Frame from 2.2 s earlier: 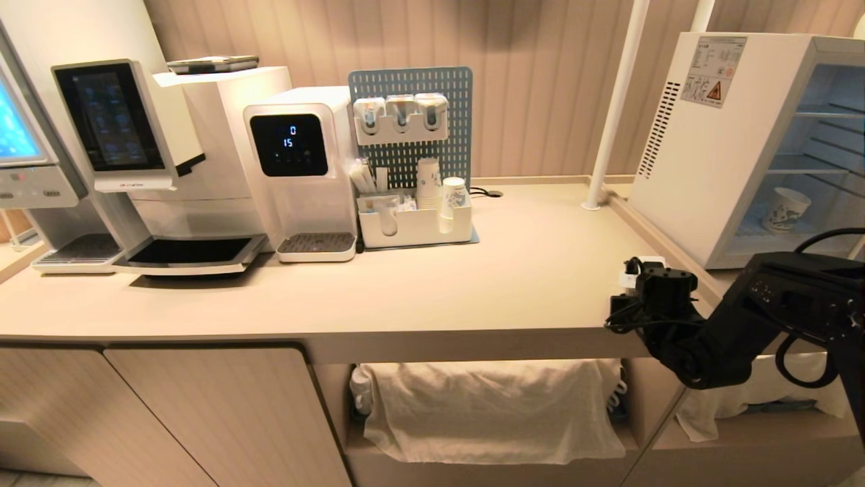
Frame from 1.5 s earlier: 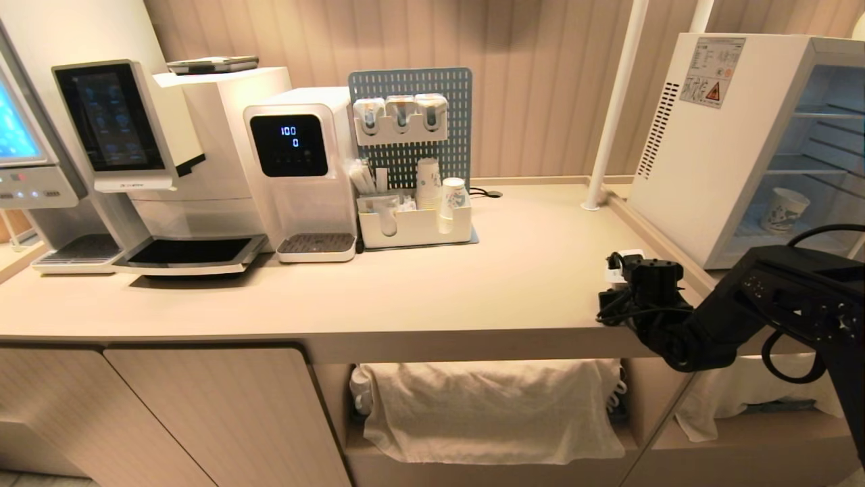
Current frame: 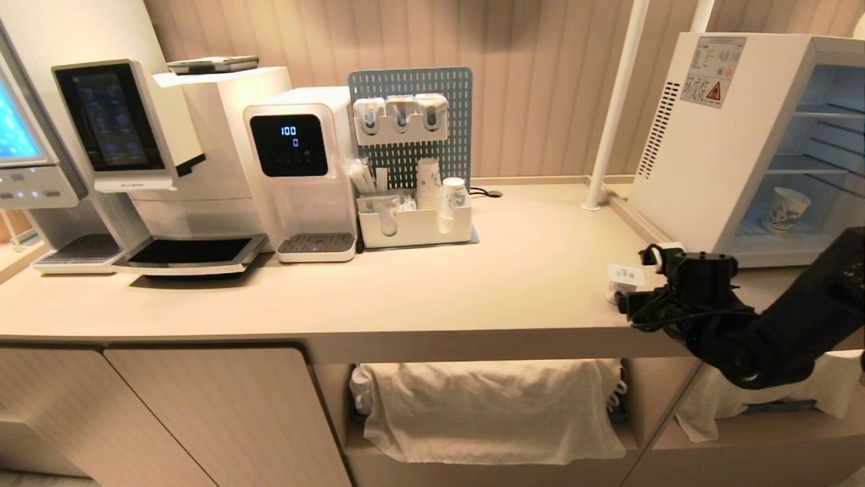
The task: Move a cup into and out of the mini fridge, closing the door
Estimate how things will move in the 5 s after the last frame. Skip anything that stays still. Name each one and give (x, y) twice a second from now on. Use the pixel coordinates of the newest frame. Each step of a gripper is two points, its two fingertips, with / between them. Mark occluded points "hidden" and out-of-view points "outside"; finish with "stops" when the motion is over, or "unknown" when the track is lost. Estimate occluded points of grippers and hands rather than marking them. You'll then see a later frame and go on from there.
small sealed yogurt cup: (623, 285) (623, 285) (623, 285) (623, 285) (615, 286) (586, 287) (544, 289) (493, 291) (441, 292) (389, 294) (370, 299)
white patterned paper cup: (785, 210) (785, 210) (785, 210) (785, 210) (779, 210) (757, 212) (723, 213) (679, 214) (635, 215) (590, 215) (574, 218)
robot's right gripper: (621, 304)/(677, 299) (698, 297)/(756, 295) outside outside outside outside stops

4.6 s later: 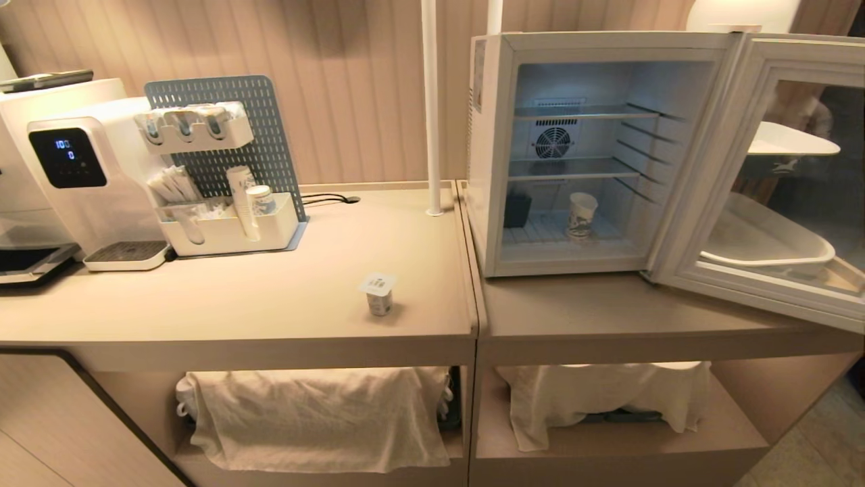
small sealed yogurt cup: (378, 295) (369, 306) (361, 340) stops
white patterned paper cup: (581, 215) (578, 222) (599, 241) stops
robot's right gripper: outside outside outside outside (752, 347)/(754, 347) (638, 305)/(639, 305) (596, 275)/(624, 273) (577, 268)/(619, 264) (566, 262)/(611, 258) (583, 258)/(624, 255) (594, 264)/(618, 262)

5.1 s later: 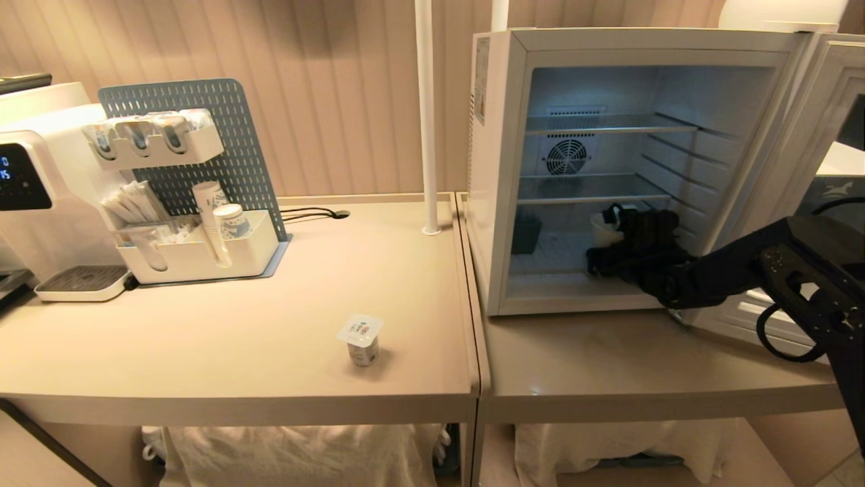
small sealed yogurt cup: (361, 340) (361, 340) (361, 340) (361, 340) (361, 340) (362, 340) (403, 338) (459, 336) (519, 334) (578, 332) (634, 331)
white patterned paper cup: (605, 239) (631, 261) (695, 277) hidden hidden hidden hidden hidden hidden hidden hidden
robot's right gripper: (595, 266)/(619, 265) (614, 283)/(641, 281) (657, 299)/(690, 296) (768, 318)/(813, 315) outside outside stops

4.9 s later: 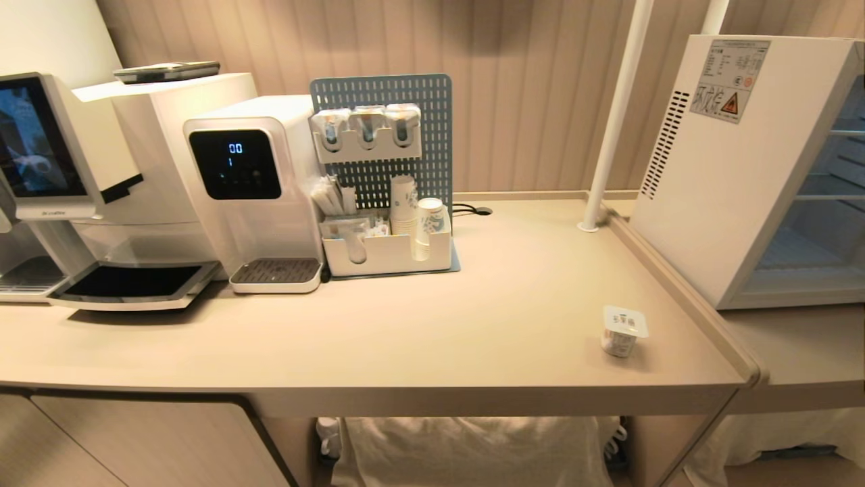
small sealed yogurt cup: (622, 331) (667, 331) (679, 333) (679, 333) (679, 333) (679, 333) (679, 333) (679, 333) hidden hidden hidden
white patterned paper cup: hidden hidden hidden hidden (754, 381) (680, 359) (606, 337) (537, 316) stops
robot's right gripper: outside outside outside outside (688, 415)/(703, 386) (566, 371)/(588, 354) (524, 347)/(547, 335) (528, 347)/(550, 336) (528, 344)/(551, 335) (527, 349)/(550, 341) (525, 353)/(551, 344)

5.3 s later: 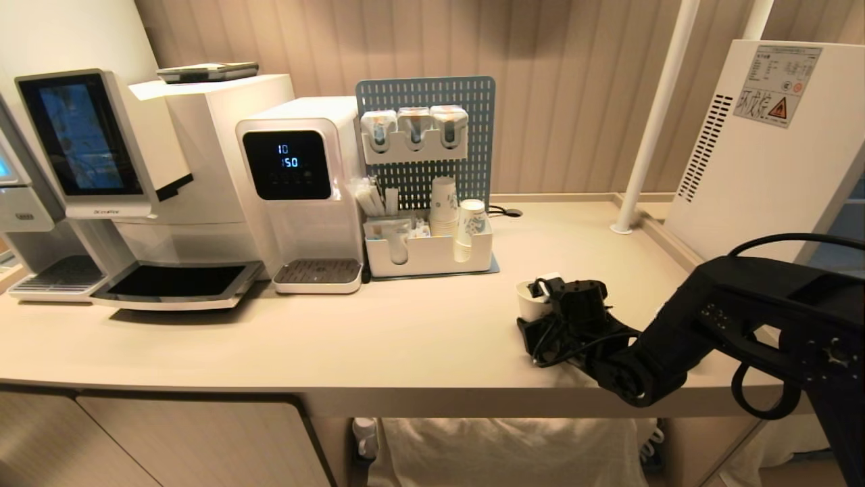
white patterned paper cup: (538, 313) (542, 318) (542, 318) (543, 315) (545, 312) (546, 310) (552, 311) (558, 312) (561, 310) stops
robot's right gripper: (527, 357)/(553, 348) (531, 364)/(558, 354) (531, 363)/(558, 353) (529, 358)/(558, 350) (528, 350)/(560, 343) (532, 354)/(568, 347) (539, 363)/(579, 355) (535, 361)/(575, 353) (518, 358)/(560, 349) (545, 360)/(589, 353) (562, 387)/(609, 376)

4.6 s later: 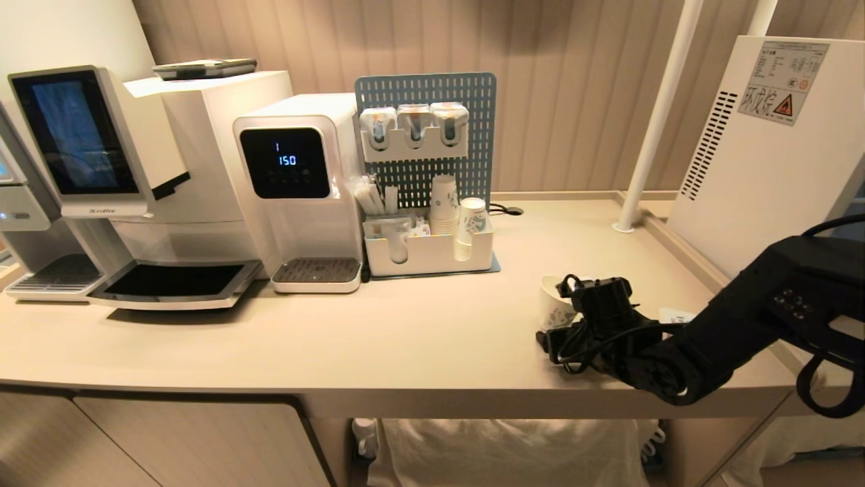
small sealed yogurt cup: (679, 333) (679, 333) (679, 333) (679, 333) (679, 333) (679, 333) (676, 333) (655, 338) (592, 340) (529, 342) (468, 343)
white patterned paper cup: (560, 304) (560, 304) (560, 304) (560, 304) (560, 304) (560, 304) (557, 305) (535, 309) (477, 310) (419, 312) (362, 314)
robot's right gripper: (547, 366)/(591, 358) (565, 395)/(614, 382) (661, 406)/(672, 403) outside outside outside outside stops

